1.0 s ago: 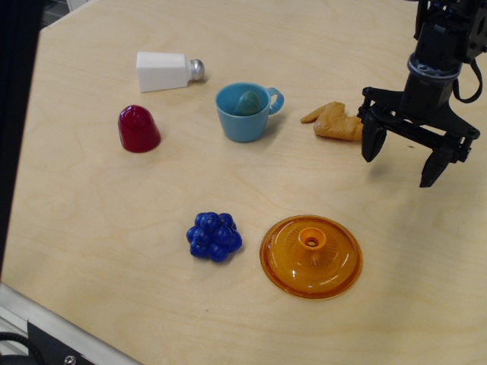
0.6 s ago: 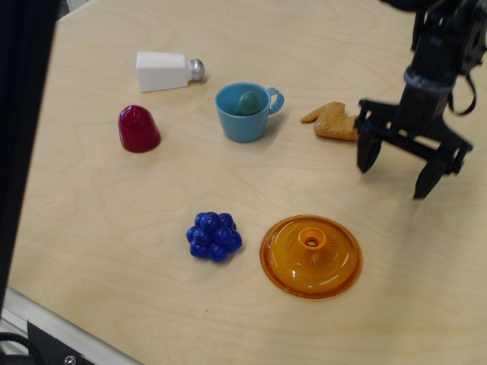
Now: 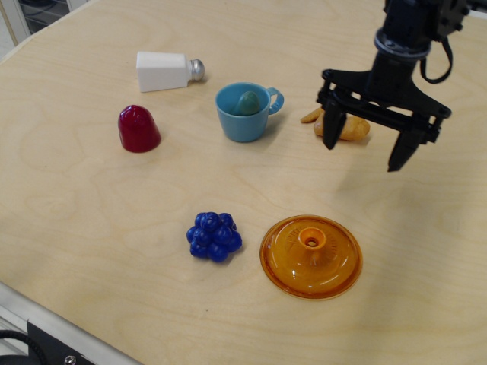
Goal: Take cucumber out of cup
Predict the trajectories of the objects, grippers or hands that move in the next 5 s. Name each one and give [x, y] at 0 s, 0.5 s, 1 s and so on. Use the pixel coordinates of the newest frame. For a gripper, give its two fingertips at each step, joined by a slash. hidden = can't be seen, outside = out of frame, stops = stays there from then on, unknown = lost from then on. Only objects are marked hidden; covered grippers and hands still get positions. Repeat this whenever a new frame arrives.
green toy cucumber: [246, 109] [246, 109] [246, 109] [246, 109] [246, 109] [248, 107] [248, 106] [250, 95] [256, 86] [240, 119] [212, 155]
black robot gripper: [330, 148]/[391, 170] [265, 136]/[330, 141] [216, 113]/[277, 109] [223, 112]/[280, 108] [228, 115]/[282, 112] [238, 113]/[277, 111] [240, 112]/[268, 109] [242, 101]/[272, 100] [247, 94]/[280, 93] [230, 128]/[264, 126] [202, 165]/[236, 161]

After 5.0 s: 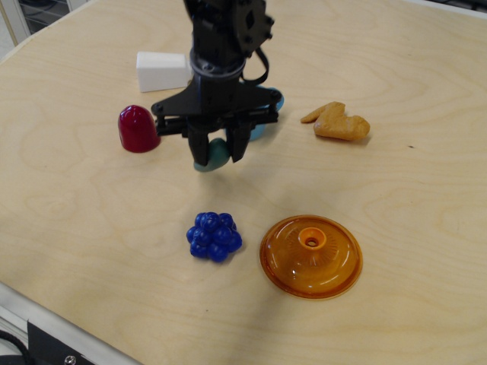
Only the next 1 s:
green toy cucumber: [212, 155] [213, 165] [213, 169]
black robot gripper: [202, 165]/[236, 161] [202, 180]/[232, 176] [200, 192]/[234, 186]

